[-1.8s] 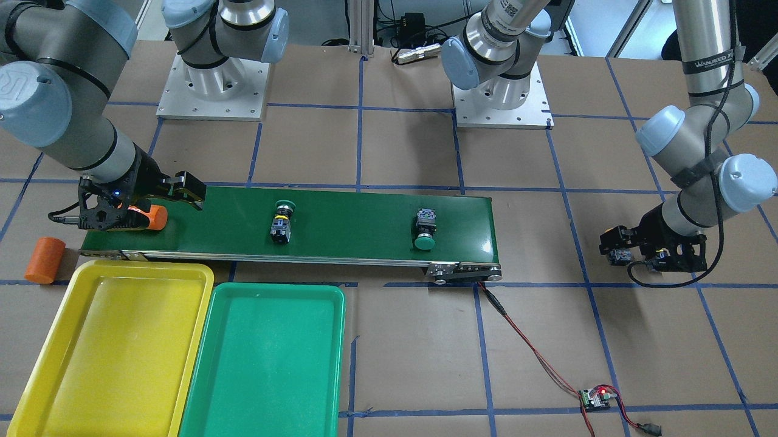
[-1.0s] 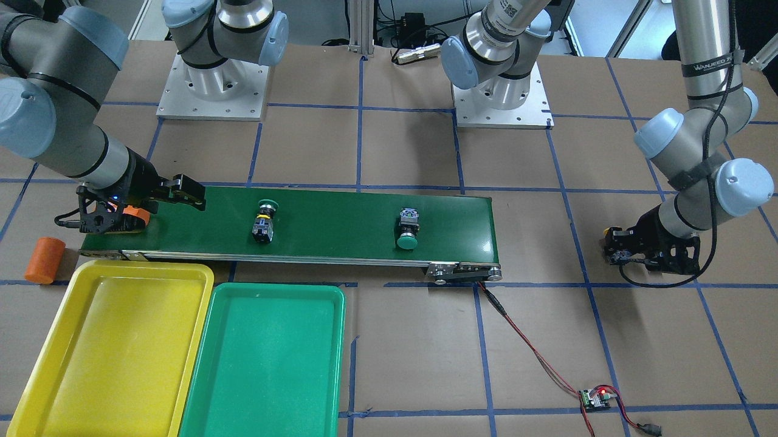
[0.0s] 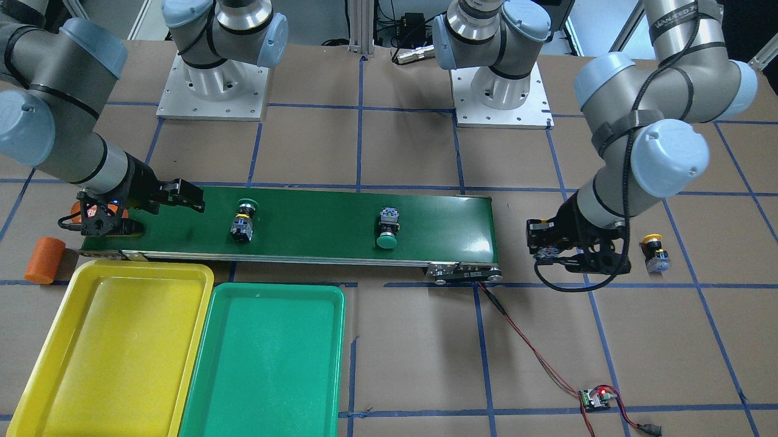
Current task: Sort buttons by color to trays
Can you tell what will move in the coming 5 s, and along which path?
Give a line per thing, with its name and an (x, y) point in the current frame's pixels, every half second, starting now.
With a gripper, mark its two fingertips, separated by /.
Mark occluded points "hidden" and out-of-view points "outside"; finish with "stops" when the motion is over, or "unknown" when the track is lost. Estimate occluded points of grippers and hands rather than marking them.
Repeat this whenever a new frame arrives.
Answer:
green push button: (243, 221) (232, 220) (222, 220) (211, 219) (201, 219) (191, 218) (185, 227) (203, 284) (225, 344) (243, 382) (243, 382)
green push button: (388, 228) (377, 228) (367, 227) (356, 227) (346, 226) (335, 226) (325, 226) (315, 225) (305, 225) (295, 225) (285, 225)
yellow push button: (546, 245) (508, 238) (471, 231) (465, 232) (458, 233) (451, 234) (441, 234) (431, 233) (421, 233) (412, 233) (401, 233)
yellow push button: (655, 254) (655, 254) (655, 254) (655, 254) (655, 254) (655, 254) (655, 254) (655, 254) (657, 251) (655, 243) (643, 233)
orange cylinder: (94, 215) (77, 210) (62, 206) (60, 207) (58, 208) (57, 209) (57, 209) hidden hidden (57, 209) (57, 209)
robot's left gripper: (550, 251)/(530, 250) (486, 239)/(467, 236) (481, 239)/(462, 235) (482, 242)/(461, 238) (522, 247)/(477, 240) (623, 249)/(578, 248) (686, 250)/(644, 247) (688, 266)/(648, 260) (672, 270)/(647, 266) (667, 259)/(654, 256) (652, 254)/(636, 252)
robot's right gripper: (202, 208)/(160, 209) (203, 207)/(162, 209) (204, 208)/(163, 209) (205, 215)/(164, 215) (206, 218)/(165, 218) (207, 218)/(167, 218) (189, 221)/(174, 221) (193, 263)/(175, 264) (233, 341)/(213, 345) (226, 321)/(178, 327) (198, 254)/(149, 257)

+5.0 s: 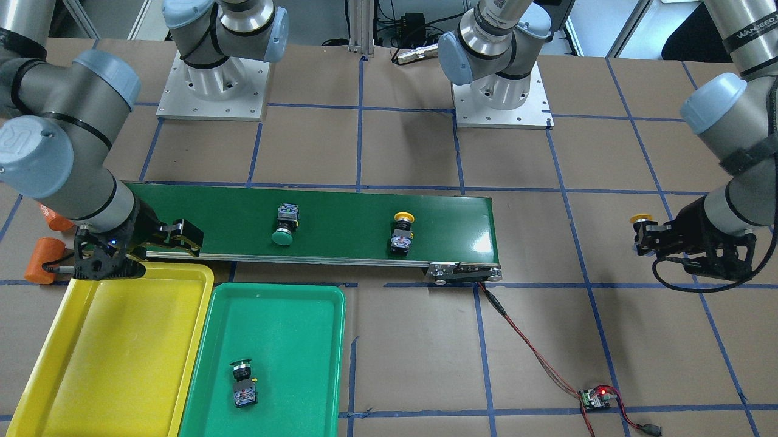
green push button: (284, 225) (274, 224) (264, 224) (254, 223) (245, 222) (235, 222) (224, 221) (215, 221) (206, 221) (196, 221) (185, 219)
yellow push button: (401, 233) (391, 233) (382, 232) (372, 232) (362, 231) (352, 231) (342, 231) (332, 230) (322, 229) (313, 229) (303, 229)
yellow push button: (643, 233) (583, 227) (523, 221) (486, 223) (473, 233) (463, 234) (454, 234) (444, 234) (434, 233) (425, 233) (415, 233)
robot's left gripper: (651, 254)/(636, 252) (561, 244)/(545, 242) (510, 238)/(494, 237) (496, 244)/(480, 242) (486, 249)/(470, 246) (507, 245)/(463, 239) (544, 219)/(492, 216) (548, 176)/(495, 176) (543, 156)/(491, 156) (542, 159)/(490, 159) (540, 163)/(489, 163)
robot's right gripper: (198, 253)/(149, 256) (203, 228)/(158, 232) (207, 221)/(165, 225) (199, 221)/(158, 224) (197, 221)/(156, 222) (198, 221)/(158, 222) (198, 221)/(158, 222) (199, 221)/(159, 222) (199, 221)/(159, 222) (200, 222)/(160, 222) (200, 222)/(165, 221)

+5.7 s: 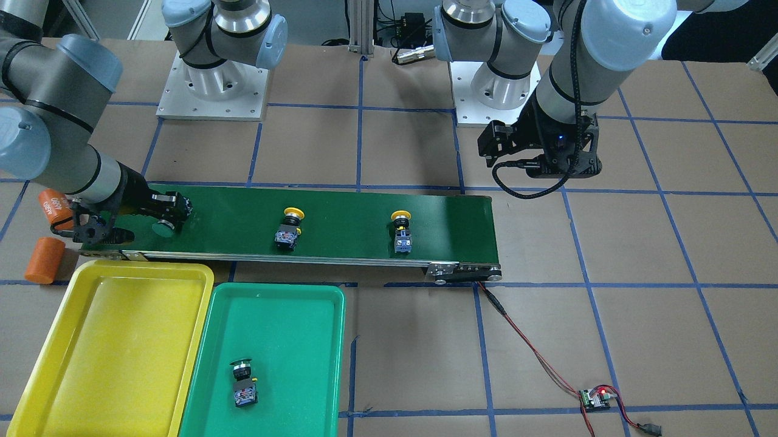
green push button: (170, 217) (195, 262) (221, 308) (233, 330) stops
yellow push button: (289, 228) (279, 228) (269, 227) (259, 227) (249, 226) (238, 226) (228, 226) (218, 226) (208, 225) (197, 225) (186, 225)
yellow push button: (401, 232) (391, 231) (382, 231) (372, 230) (362, 230) (351, 229) (342, 229) (332, 229) (322, 229) (311, 228) (301, 228)
robot's left gripper: (541, 163)/(490, 164) (536, 164)/(487, 165) (537, 164)/(487, 164) (540, 159)/(489, 159) (540, 159)/(489, 159) (538, 162)/(488, 162) (537, 163)/(488, 164) (541, 160)/(490, 160) (540, 152)/(489, 152) (546, 148)/(493, 146) (555, 148)/(500, 146)
robot's right gripper: (185, 216)/(166, 216) (179, 249)/(159, 250) (237, 309)/(215, 308) (234, 315)/(187, 313) (184, 300)/(134, 298) (162, 243)/(112, 242) (178, 213)/(135, 210) (192, 215)/(152, 213) (194, 223)/(155, 218) (195, 225)/(157, 220) (199, 228)/(160, 221)

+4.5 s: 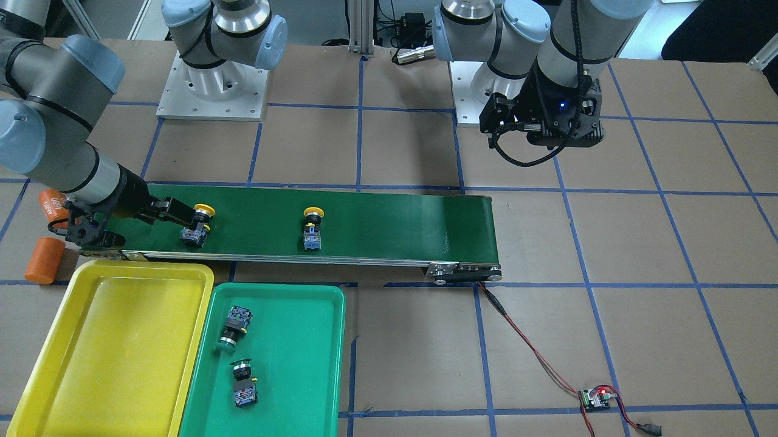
yellow push button: (198, 225) (187, 225) (173, 235) (154, 267) (134, 299) (120, 322) stops
yellow push button: (312, 228) (302, 228) (292, 228) (281, 228) (270, 227) (260, 227) (249, 226) (238, 226) (227, 226) (216, 225) (205, 224)
robot's left gripper: (545, 148)/(492, 146) (555, 149)/(500, 147) (555, 139)/(500, 138) stops
robot's right gripper: (195, 225)/(157, 220) (198, 227)/(160, 221) (197, 229)/(166, 224) (165, 233)/(146, 230) (125, 299)/(105, 295) (126, 313)/(91, 307) (161, 252)/(118, 246) (188, 224)/(148, 221) (195, 222)/(158, 221) stops

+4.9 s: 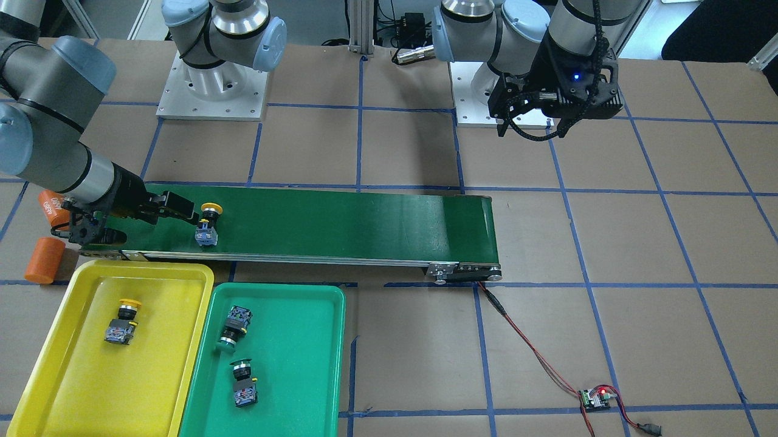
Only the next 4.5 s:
yellow push button: (208, 225) (197, 224) (186, 224) (176, 251) (167, 307) (160, 349) stops
robot's left gripper: (556, 136)/(501, 135) (554, 138)/(501, 137) (549, 139)/(497, 138) (545, 139)/(494, 138) (545, 137)/(494, 135) (546, 137)/(494, 136) (549, 132)/(497, 131) (551, 124)/(497, 123) (551, 109)/(497, 107) (553, 102)/(499, 100)
robot's right gripper: (196, 220)/(159, 220) (199, 219)/(162, 219) (199, 220)/(163, 220) (184, 223)/(170, 223) (130, 281)/(113, 280) (147, 309)/(110, 306) (154, 236)/(106, 232) (193, 158)/(135, 151) (210, 165)/(151, 157) (215, 169)/(156, 162)

